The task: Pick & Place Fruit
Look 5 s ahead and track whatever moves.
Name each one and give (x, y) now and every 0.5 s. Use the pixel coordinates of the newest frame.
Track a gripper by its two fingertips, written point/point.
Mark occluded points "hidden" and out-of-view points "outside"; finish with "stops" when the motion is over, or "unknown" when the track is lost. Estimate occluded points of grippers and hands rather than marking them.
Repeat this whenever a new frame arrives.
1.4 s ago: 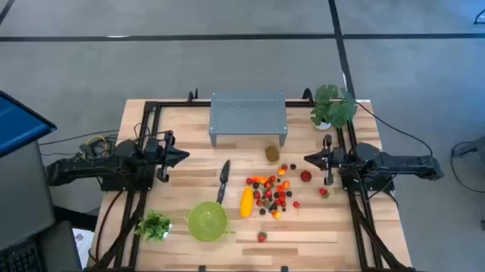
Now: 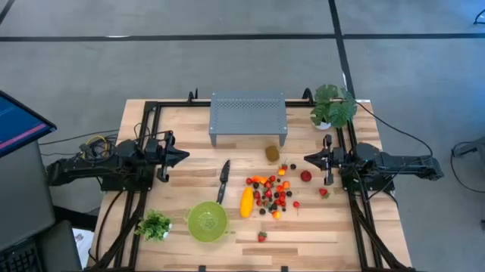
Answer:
green colander: (208, 221) (208, 221) (208, 221) (208, 221) (208, 221) (208, 221) (208, 221) (208, 221) (207, 221) (205, 219) (222, 213)
robot's left gripper: (190, 154)/(190, 154) (185, 150)/(185, 150) (199, 160)/(199, 160) (216, 174)/(215, 175) (220, 181)/(214, 193) (219, 180)/(216, 193) (217, 187)/(214, 198) (214, 196)/(211, 206) (213, 200)/(210, 207) (212, 203)/(212, 203) (229, 197)/(228, 197)
robot's right gripper: (304, 158)/(304, 158) (314, 149)/(314, 149) (312, 147)/(312, 146) stops

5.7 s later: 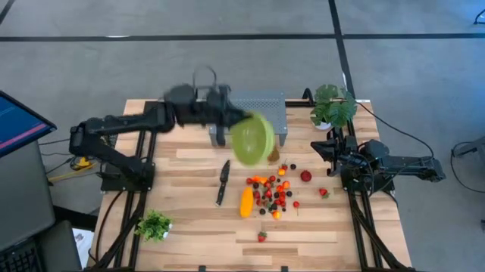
green colander: (253, 138) (252, 113) (251, 87) (247, 93) (244, 99) (247, 103) stops
robot's left gripper: (251, 112)/(251, 112) (250, 69)/(250, 69) (242, 75)/(242, 75) (234, 88)/(234, 88) (233, 93)/(233, 93) (235, 96)/(236, 96) (236, 96)/(237, 96) (236, 96)/(241, 97) (221, 70)/(226, 72) (183, 65)/(185, 70) (204, 131)/(202, 138)

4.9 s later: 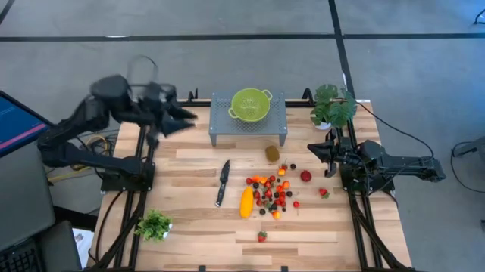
robot's left gripper: (198, 118)/(196, 124) (217, 162)/(215, 168) (218, 171)/(216, 177) (218, 159)/(218, 165) (214, 149)/(215, 154) (209, 145)/(211, 150) (209, 150)/(210, 155) (213, 157)/(213, 162) (225, 161)/(225, 166) stops
robot's right gripper: (307, 146)/(307, 145) (307, 146)/(307, 145) (308, 149)/(308, 148) (310, 149)/(310, 148) (304, 147)/(304, 147) (285, 154)/(285, 154) (285, 167)/(285, 167) (306, 173)/(306, 173) (313, 174)/(314, 174) (306, 173)/(315, 165) (302, 176)/(312, 165)

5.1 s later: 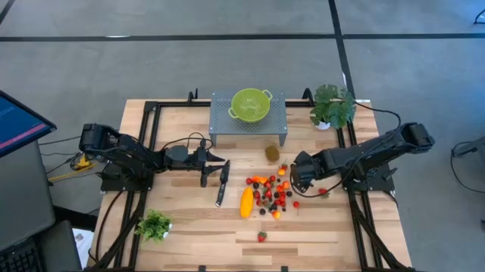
round red fruit: hidden hidden hidden hidden hidden hidden (261, 126) (252, 106) (250, 103) (252, 104) (250, 109)
robot's right gripper: (301, 178)/(310, 168) (299, 181)/(309, 171) (300, 179)/(309, 171) (301, 178)/(308, 172) (299, 181)/(305, 175) (272, 171)/(275, 163) (255, 126)/(259, 118) (244, 106)/(249, 100) stops

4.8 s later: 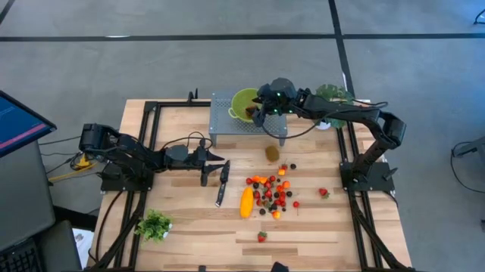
robot's right gripper: (246, 110)/(252, 101) (247, 108)/(254, 99) (280, 152)/(287, 140) (302, 181)/(309, 169) (317, 191)/(324, 180) (320, 194)/(327, 184) (317, 197)/(325, 188) (318, 196)/(325, 188) (320, 195)/(324, 191) (318, 196)/(322, 192) (302, 204)/(304, 199)

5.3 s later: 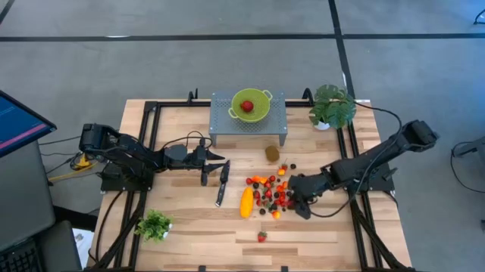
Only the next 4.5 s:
strawberry: (291, 203) (267, 160) (258, 108) (257, 110) stops
robot's right gripper: (287, 208)/(287, 202) (256, 154)/(257, 146) (253, 111)/(256, 105) (254, 105)/(258, 100) (253, 105)/(258, 99) (261, 125)/(264, 118) (285, 174)/(286, 169) (297, 185)/(300, 179) (294, 202)/(299, 192) (293, 207)/(299, 198)

